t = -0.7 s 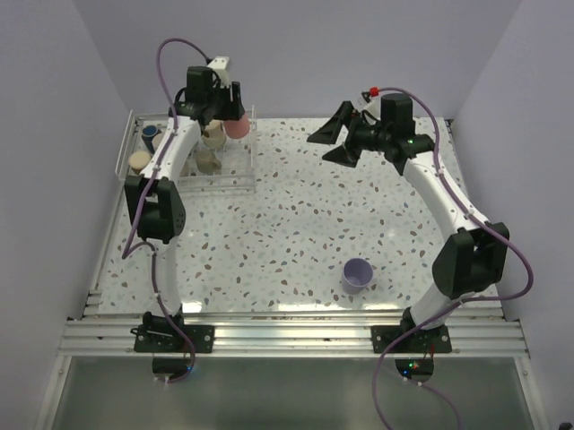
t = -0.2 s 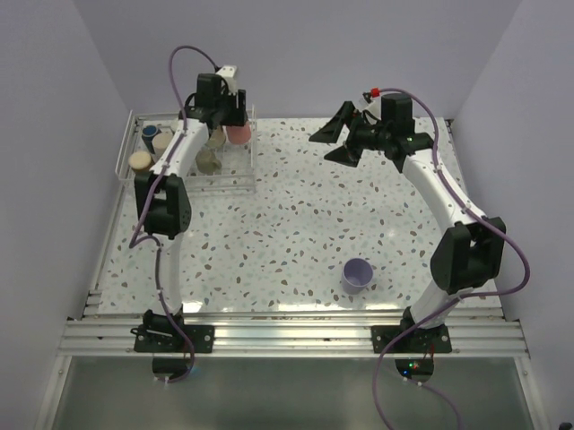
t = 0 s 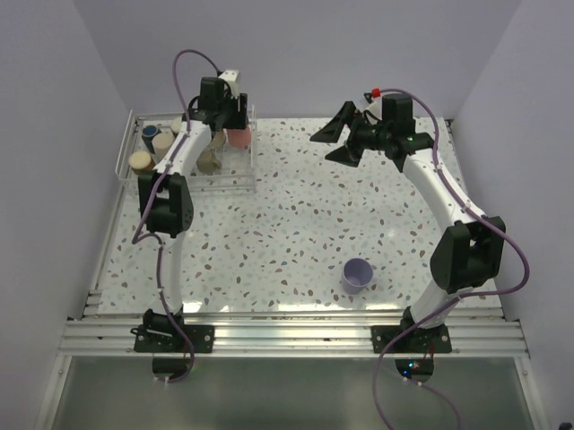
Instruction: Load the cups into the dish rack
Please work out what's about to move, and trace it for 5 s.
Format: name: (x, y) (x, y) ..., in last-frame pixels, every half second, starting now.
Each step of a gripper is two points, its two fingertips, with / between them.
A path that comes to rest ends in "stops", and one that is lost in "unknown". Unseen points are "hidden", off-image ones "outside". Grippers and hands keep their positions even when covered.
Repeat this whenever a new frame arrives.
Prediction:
lavender cup: (357, 276) (357, 276) (357, 276) (357, 276) (357, 276) (358, 276) (354, 259) (326, 169) (301, 135) (271, 115) (255, 129)
robot's left gripper: (230, 120)/(247, 122) (226, 121)/(249, 123) (219, 113)/(247, 114) (216, 120)/(247, 119) (217, 137)/(247, 135) (212, 139)/(243, 136) (209, 139)/(240, 136) (188, 120)/(220, 116) (212, 127)/(218, 120) (251, 132)/(249, 128) (251, 125)/(249, 123)
robot's right gripper: (312, 139)/(326, 156) (313, 141)/(329, 157) (308, 182)/(335, 184) (329, 241)/(355, 233) (335, 274)/(355, 267) (343, 281)/(354, 277) (345, 275)/(346, 275) (318, 160)/(319, 160) (305, 122)/(305, 123) (282, 105)/(282, 106) (265, 119)/(265, 120)

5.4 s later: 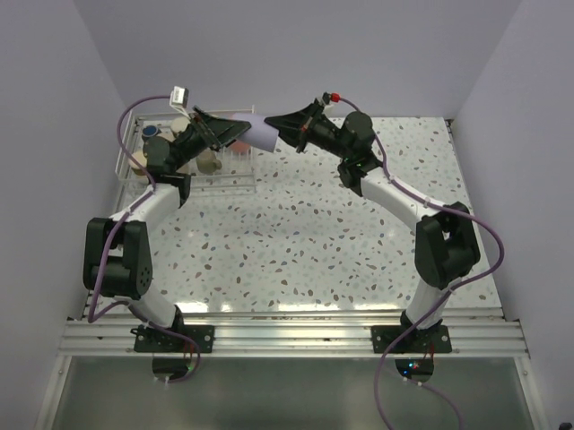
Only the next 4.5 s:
lavender cup: (255, 132) (258, 126) (240, 113) (236, 136) (234, 149) (234, 153) stops
robot's left gripper: (250, 125)/(249, 123) (249, 119)/(251, 116) (218, 106)/(235, 103) (216, 132)/(236, 131) (223, 142)/(243, 143) (223, 143)/(243, 145) (224, 144)/(244, 147) (220, 140)/(248, 145) (203, 114)/(235, 118) (167, 147)/(204, 144)
robot's right gripper: (265, 122)/(264, 123) (283, 128)/(282, 142) (306, 161)/(312, 169) (313, 185)/(320, 190) (317, 192)/(328, 198) (317, 192)/(331, 199) (314, 192)/(333, 201) (313, 191)/(333, 201) (314, 190)/(335, 199) (329, 169)/(352, 175)

